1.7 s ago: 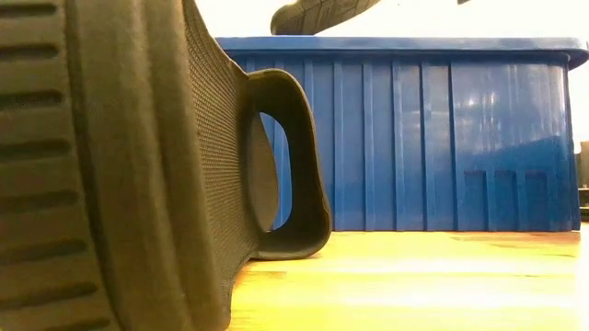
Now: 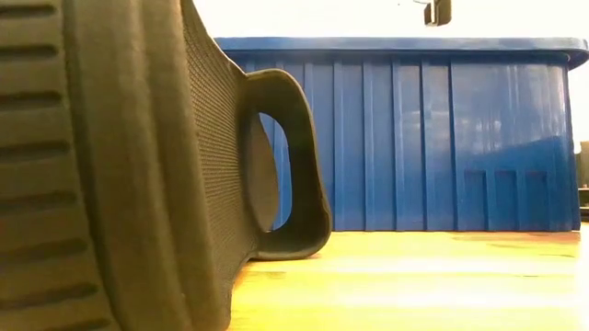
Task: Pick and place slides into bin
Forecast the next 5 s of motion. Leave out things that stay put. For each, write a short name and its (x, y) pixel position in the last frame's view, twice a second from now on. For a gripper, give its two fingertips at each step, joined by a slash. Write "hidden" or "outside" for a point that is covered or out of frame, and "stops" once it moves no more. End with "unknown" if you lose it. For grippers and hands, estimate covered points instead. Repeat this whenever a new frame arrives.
black slide sandal: hidden hidden hidden hidden (286, 2) (299, 0) (265, 0) (276, 0) (287, 1) (281, 1) (280, 1)

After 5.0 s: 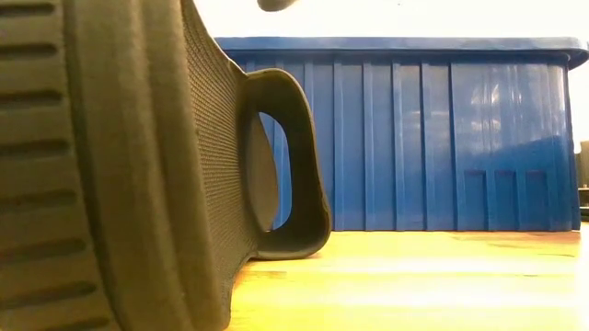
black slide sandal: (280, 1) (297, 2) (315, 3) (309, 3) (311, 3) (312, 3) (315, 15) (318, 48) hidden hidden hidden
left gripper: outside outside outside outside outside outside outside (304, 42)/(317, 39) (304, 65)/(318, 62) (305, 88)/(320, 87) (308, 115)/(324, 113)

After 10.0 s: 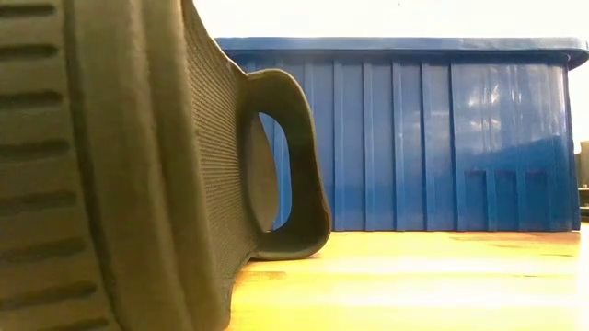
black slide sandal: (135, 164) (135, 164) (135, 164) (135, 164) (135, 164) (135, 164) (145, 141) (170, 84) (194, 27) (236, 2) (285, 7)
right gripper: outside outside outside outside outside (304, 63)/(336, 90) (288, 109)/(323, 118) outside outside outside outside

